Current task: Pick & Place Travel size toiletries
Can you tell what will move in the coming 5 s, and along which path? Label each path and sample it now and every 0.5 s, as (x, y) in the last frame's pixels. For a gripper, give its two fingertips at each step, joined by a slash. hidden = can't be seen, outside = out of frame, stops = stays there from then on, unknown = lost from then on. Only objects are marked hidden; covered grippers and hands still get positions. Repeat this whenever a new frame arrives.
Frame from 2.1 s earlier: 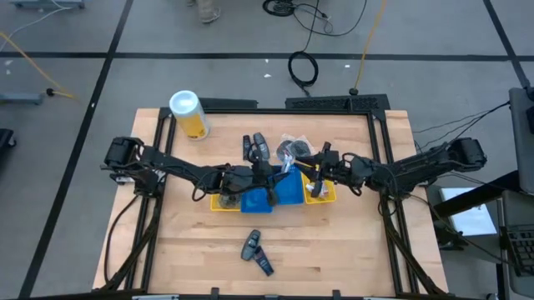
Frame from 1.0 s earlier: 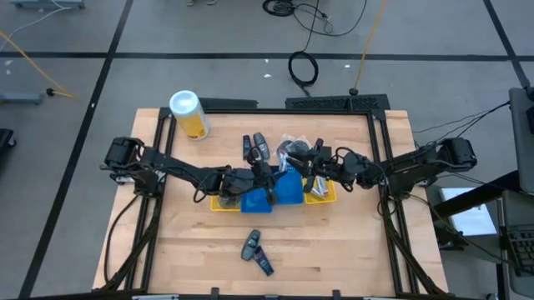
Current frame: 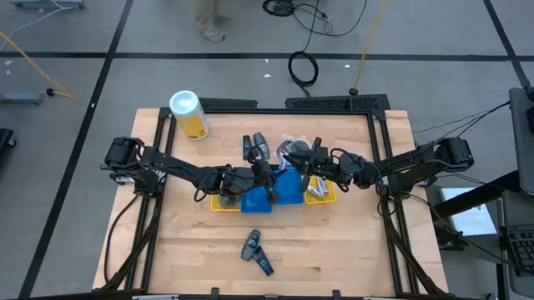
small white tube: (283, 162) (288, 163) (296, 168) (305, 177) (310, 179) (314, 180) (311, 176) stops
robot's left gripper: (285, 168)/(286, 170) (284, 167)/(287, 174) (281, 166)/(285, 173) (280, 165)/(284, 173) (280, 166)/(284, 174) (280, 166)/(284, 174) (280, 166)/(284, 174) (283, 173)/(285, 180) (271, 220)/(273, 226) (248, 230)/(252, 234) (251, 243)/(255, 246)
robot's right gripper: (284, 154)/(284, 154) (288, 154)/(288, 154) (296, 157)/(296, 157) (306, 171)/(306, 171) (312, 172)/(312, 172) (314, 173)/(314, 173) (314, 175)/(315, 172) (313, 177)/(315, 173) (312, 191)/(313, 187) stops

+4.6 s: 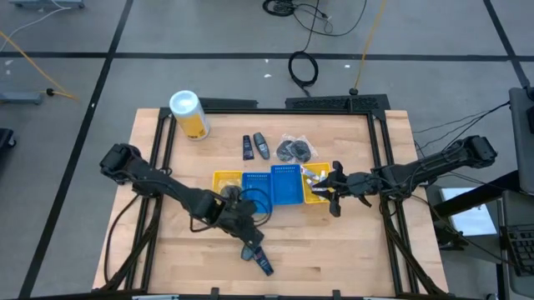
small gray bottle: (250, 245) (250, 245) (250, 245) (250, 245) (250, 245) (250, 245) (249, 245) (249, 245) (251, 243) (258, 236) (284, 214)
robot's left gripper: (254, 232)/(257, 235) (253, 243)/(256, 246) (255, 242)/(258, 246) (252, 237)/(259, 245) (245, 235)/(258, 246) (245, 233)/(258, 243) (243, 236)/(257, 246) (241, 241)/(253, 250) (243, 242)/(252, 249) (258, 232)/(266, 240) (286, 211)/(290, 223)

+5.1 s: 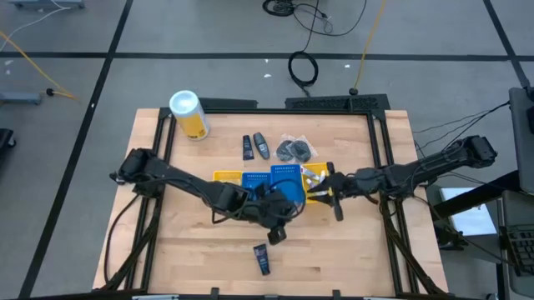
small gray bottle: (289, 209) (301, 197) (306, 190) (307, 187) (308, 185) (307, 183) (305, 182) (296, 179) (292, 179) (291, 181) (290, 187)
robot's left gripper: (287, 207)/(291, 219) (296, 193)/(298, 205) (301, 189)/(303, 201) (307, 182)/(309, 195) (307, 180)/(309, 193) (305, 175)/(309, 196) (288, 172)/(292, 191) (265, 166)/(272, 182) (268, 170)/(274, 187) stops
robot's right gripper: (308, 197)/(307, 192) (308, 200)/(306, 193) (308, 198)/(305, 183) (302, 196)/(300, 180) (300, 193)/(299, 181) (300, 194)/(299, 182) (299, 189)/(297, 178) (292, 180)/(292, 170) (285, 177)/(286, 168) (283, 179)/(284, 170) (282, 181)/(284, 168)

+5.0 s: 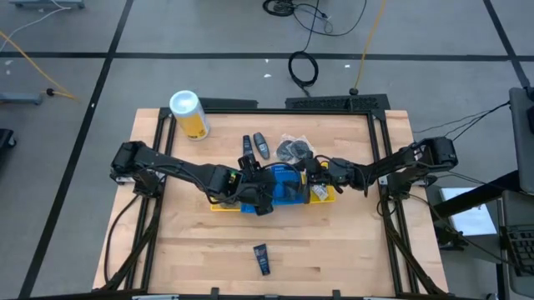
robot's left gripper: (268, 170)/(274, 187) (268, 171)/(274, 188) (269, 200)/(268, 219) (268, 228)/(263, 245) (266, 245)/(258, 260) (271, 240)/(263, 255) (271, 255)/(260, 267) (266, 259)/(259, 266) (265, 259)/(264, 260) (260, 236)/(260, 238) (264, 201)/(264, 203)
robot's right gripper: (282, 181)/(284, 168) (282, 180)/(284, 169) (283, 185)/(283, 174) (287, 200)/(284, 189) (295, 206)/(291, 195) (301, 219)/(296, 207) (303, 225)/(297, 213) stops

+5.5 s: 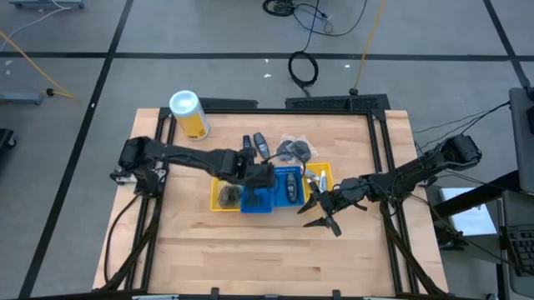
robot's left gripper: (260, 176)/(260, 179) (260, 174)/(260, 176) (259, 175)/(260, 177) (257, 170)/(259, 179) (240, 148)/(246, 154) (244, 138)/(250, 143) (242, 132)/(251, 135) (244, 140)/(251, 143) stops

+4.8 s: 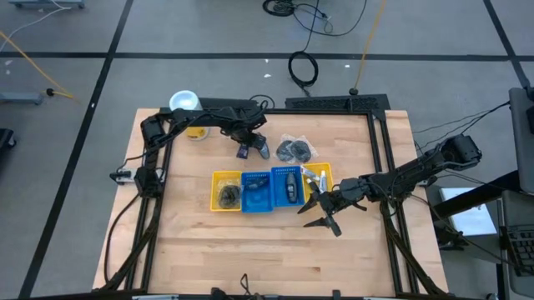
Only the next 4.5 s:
dark navy tube: (244, 148) (243, 149) (241, 151) (248, 170) (256, 186) (262, 191) stops
robot's left gripper: (243, 140)/(249, 143) (241, 143)/(246, 145) (242, 141)/(246, 144) (257, 160)/(260, 164) (263, 183)/(264, 190) (265, 180)/(266, 186) (261, 177)/(263, 187) (260, 175)/(263, 187) (258, 146)/(260, 158) (254, 137)/(262, 143)

